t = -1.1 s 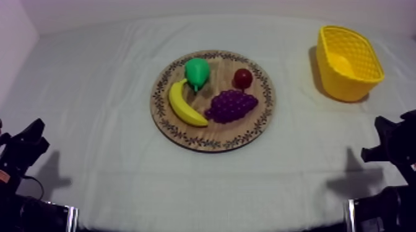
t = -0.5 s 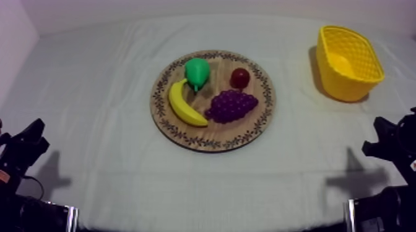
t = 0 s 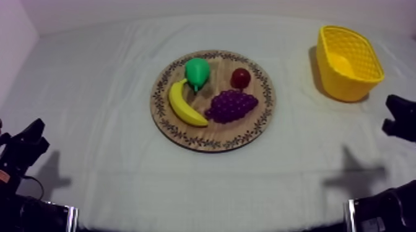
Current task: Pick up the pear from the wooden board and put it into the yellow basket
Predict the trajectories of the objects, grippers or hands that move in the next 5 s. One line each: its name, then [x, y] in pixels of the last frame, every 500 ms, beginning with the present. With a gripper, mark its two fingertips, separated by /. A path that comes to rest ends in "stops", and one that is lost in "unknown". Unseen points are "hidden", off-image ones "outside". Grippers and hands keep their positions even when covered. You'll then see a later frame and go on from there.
green toy pear: [197, 73] [197, 73] [197, 73] [197, 73] [197, 73] [197, 73] [197, 74] [206, 56] [216, 38] [232, 26] [275, 35]
right gripper: [387, 100]/[391, 95] outside outside [218, 26]/[224, 27] [183, 39]/[216, 40] [180, 55]/[215, 56] [177, 72]/[214, 73] [188, 56]/[223, 57] [200, 40]/[232, 41] [218, 29]/[248, 30] [264, 36]/[290, 38]

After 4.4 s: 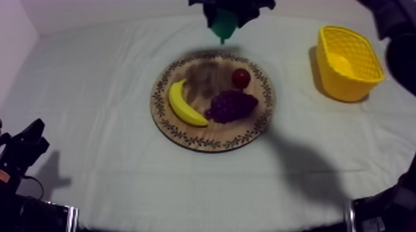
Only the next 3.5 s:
green toy pear: [224, 24] [267, 33] [309, 42] [352, 51] [336, 67] hidden hidden hidden
right gripper: [209, 27]/[239, 28] [255, 34]/[282, 37] [300, 41]/[324, 46] [345, 48]/[367, 54] [350, 34]/[379, 42] [358, 16]/[386, 25] outside [394, 63]/[397, 57]

